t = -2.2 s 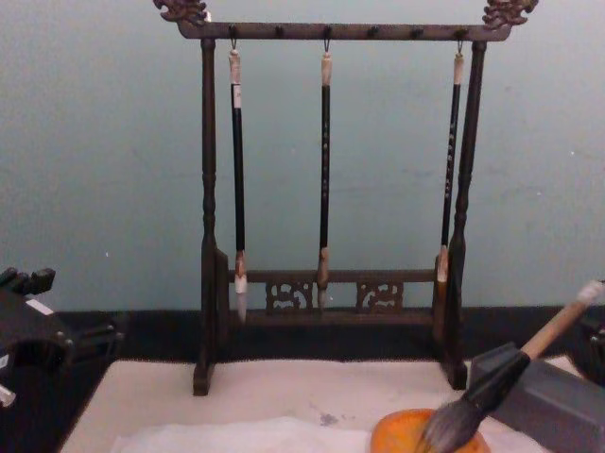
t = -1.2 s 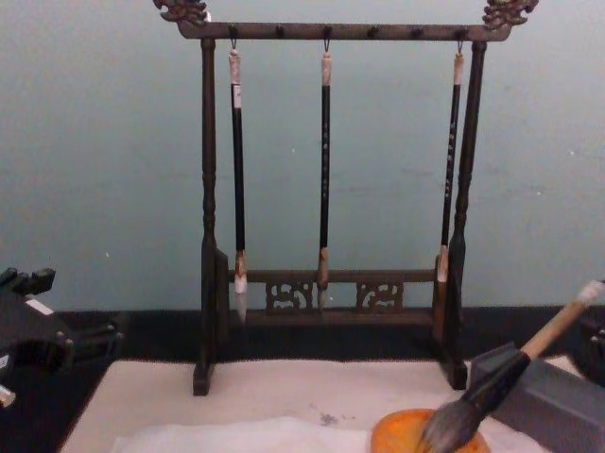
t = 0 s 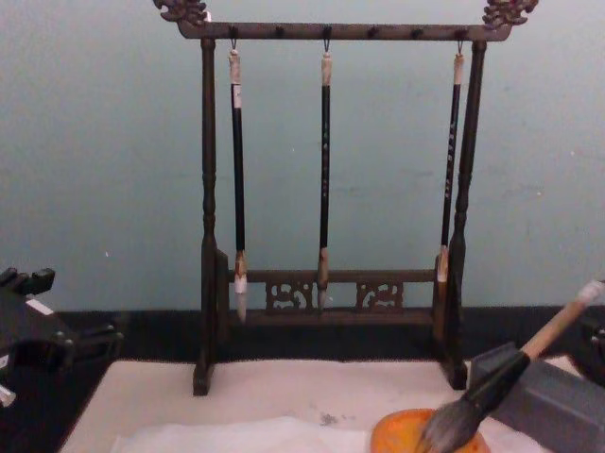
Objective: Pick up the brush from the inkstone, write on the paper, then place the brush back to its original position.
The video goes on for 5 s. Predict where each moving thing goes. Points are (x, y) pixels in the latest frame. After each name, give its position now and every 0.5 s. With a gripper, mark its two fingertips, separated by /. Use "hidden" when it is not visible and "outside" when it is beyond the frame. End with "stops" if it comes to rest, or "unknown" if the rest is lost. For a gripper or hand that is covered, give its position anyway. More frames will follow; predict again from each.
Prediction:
robot's right gripper: (585, 320)/outside (584, 319)/outside (583, 310)/outside (587, 299)/outside (575, 310)/outside (566, 298)/outside (555, 297)/(594, 346) (538, 291)/(576, 340) (530, 286)/(566, 334) stops

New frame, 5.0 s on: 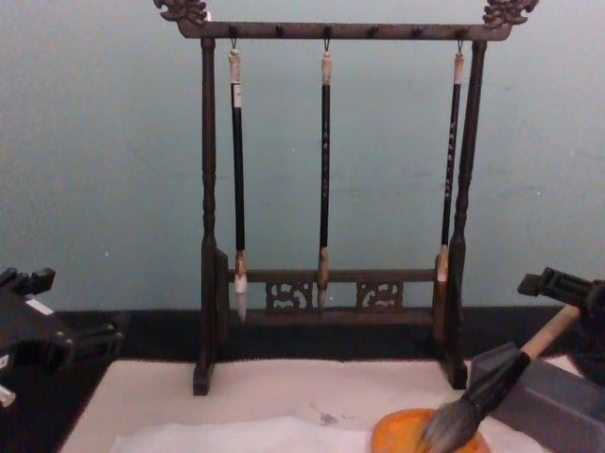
large calligraphy brush with wooden handle: (502, 375) (503, 373) (504, 370) (505, 368) (508, 358) (504, 328) (489, 294) (473, 261) (437, 243) (374, 239) (314, 246)
robot's right gripper: (529, 284)/(565, 332) (532, 289)/(559, 326) (541, 300)/(553, 316) (545, 304)/(552, 313) (546, 299)/(553, 308) (544, 250)/(550, 259) (518, 209)/(526, 216) (487, 174)/(497, 175) (432, 158)/(443, 156) (362, 143)/(373, 140) (301, 161)/(312, 156)

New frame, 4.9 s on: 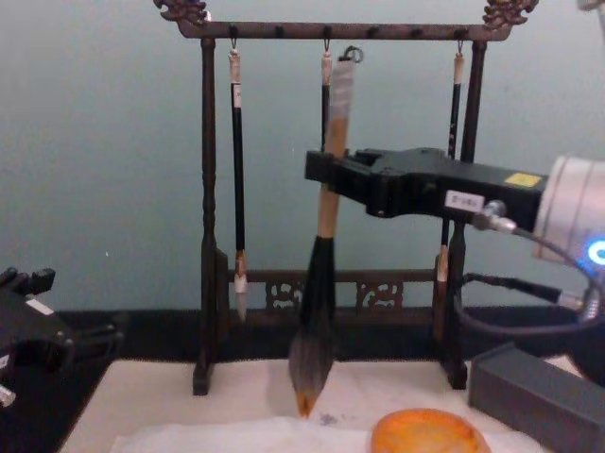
large calligraphy brush with wooden handle: (324, 243) (273, 261) (223, 279) (214, 296) (217, 308) (233, 313) (248, 318) (267, 315) (285, 310) (304, 275) (322, 232)
robot's right gripper: (311, 157)/(322, 153) (255, 168)/(267, 163) (205, 192)/(217, 186) (189, 213)/(202, 206) (193, 225)/(206, 218) (207, 240)/(219, 233) (230, 236)/(241, 229) (249, 238)/(260, 231) (270, 230)/(281, 223) (275, 205)/(286, 199) (321, 143)/(332, 141)

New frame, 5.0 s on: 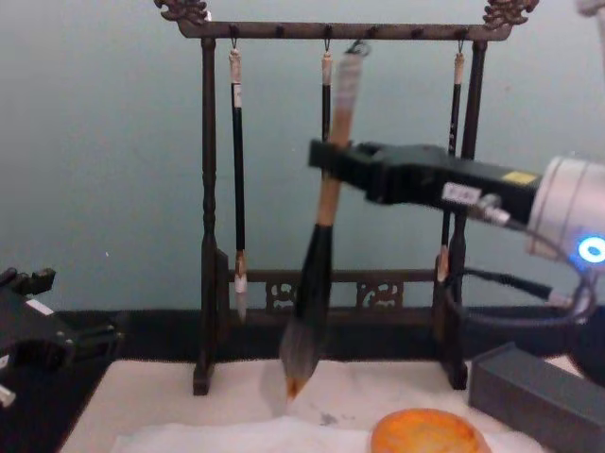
large calligraphy brush with wooden handle: (322, 232) (396, 223) (445, 241) (474, 267) (494, 289) (499, 306) (496, 319) (493, 333) (494, 338) (496, 342) (498, 345)
robot's right gripper: (321, 143)/(332, 141) (413, 132)/(422, 133) (472, 161)/(480, 166) (506, 190)/(513, 197) (529, 214)/(535, 222) (529, 233)/(535, 241) (527, 250)/(533, 259) (527, 259)/(533, 268) (529, 263)/(535, 272) (529, 269)/(535, 278) (531, 271)/(537, 280)

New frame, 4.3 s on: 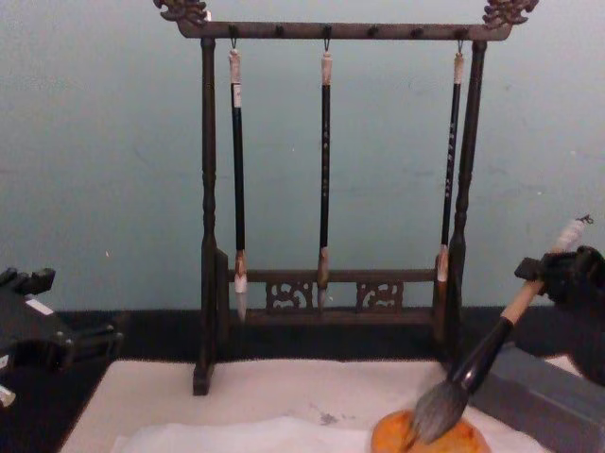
large calligraphy brush with wooden handle: (494, 341) (497, 344) (500, 347) (502, 351) (502, 360) (502, 363) (502, 367) (502, 371) (503, 374) stops
robot's right gripper: (529, 267)/(535, 277) (529, 269)/(536, 278) (538, 271)/(544, 281) (543, 279)/(550, 289) (548, 289)/(554, 299) (550, 298)/(556, 308) (550, 299)/(556, 310) (540, 287)/(560, 319) (534, 277)/(568, 329) (534, 277)/(568, 330) (549, 284)/(583, 339)

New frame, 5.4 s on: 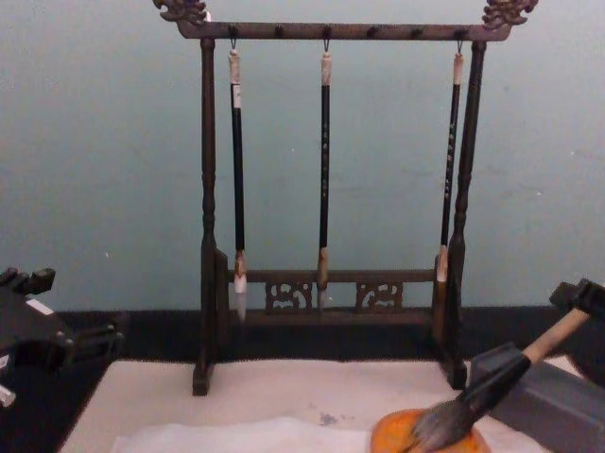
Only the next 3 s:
robot's right gripper: (562, 292)/(603, 343) (526, 283)/(589, 295) (498, 312)/(571, 292) stops

